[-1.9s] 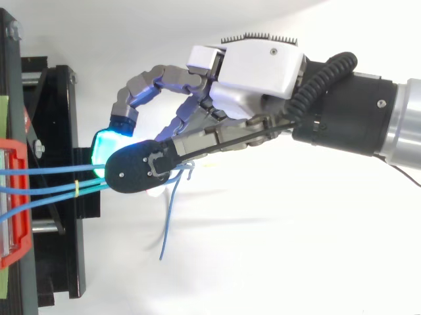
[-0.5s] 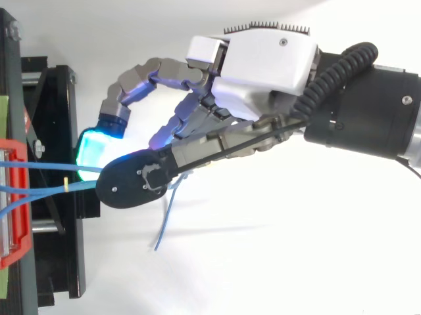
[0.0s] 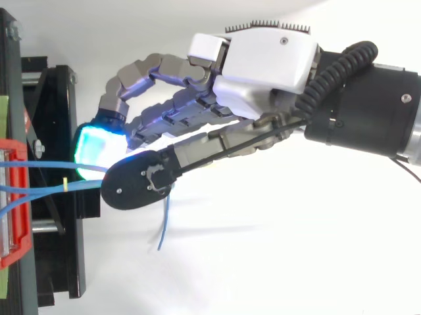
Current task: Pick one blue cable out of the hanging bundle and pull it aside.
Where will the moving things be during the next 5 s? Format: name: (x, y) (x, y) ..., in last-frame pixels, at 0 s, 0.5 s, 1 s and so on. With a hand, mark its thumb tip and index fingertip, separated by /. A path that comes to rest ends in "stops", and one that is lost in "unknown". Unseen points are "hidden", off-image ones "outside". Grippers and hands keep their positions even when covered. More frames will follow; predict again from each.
blue cable: (91, 167) (83, 162) (85, 163) (89, 165) (87, 167) (98, 176) (112, 182) (122, 185) (132, 187) (128, 183) (132, 182)
blue cable with yellow tag: (111, 180) (116, 148) (108, 155) (104, 160) (104, 159) (105, 154) stops
five-fingered robot hand: (105, 190)/(92, 176) (126, 212)/(90, 172) (116, 191)/(93, 173) (110, 176)/(97, 175) (104, 140)/(102, 175) (113, 178)/(111, 179) (107, 180)/(102, 183) (102, 179)/(97, 186) (101, 175)/(101, 188) (106, 178)/(106, 187) (112, 179)/(112, 185)

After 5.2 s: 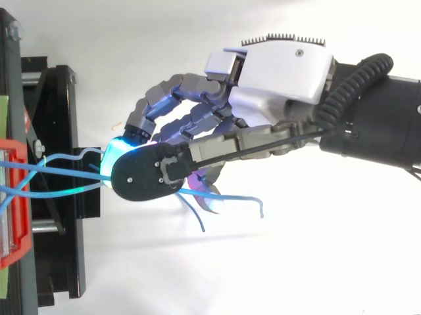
blue cable: (137, 183) (146, 180) (145, 182) (135, 183) (133, 184) (131, 183) (136, 177) (148, 163) (145, 154) (139, 155) (134, 157)
blue cable: (68, 192) (68, 192) (68, 192) (68, 192) (68, 192) (68, 192) (69, 193) (73, 203) (76, 213) (75, 217) (75, 219)
five-fingered robot hand: (114, 179)/(114, 185) (124, 190)/(122, 188) (120, 196)/(118, 196) (114, 190)/(117, 203) (115, 197)/(120, 204) (116, 200)/(122, 204) (124, 194)/(129, 201) (148, 176)/(149, 188) (160, 164)/(158, 176) (164, 163)/(159, 175) (164, 165)/(157, 178)

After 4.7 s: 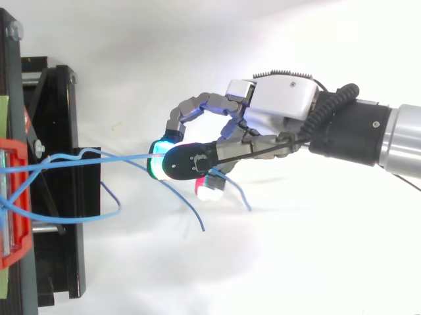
blue cable: (136, 157) (133, 157) (129, 158) (126, 158) (123, 159) (129, 159) (128, 159) stops
five-fingered robot hand: (165, 165)/(160, 177) (163, 166)/(155, 178) (161, 167)/(151, 180) (159, 167)/(147, 180) (156, 168)/(144, 182) (165, 165)/(151, 180) (165, 166)/(149, 180) (163, 167)/(145, 181) stops

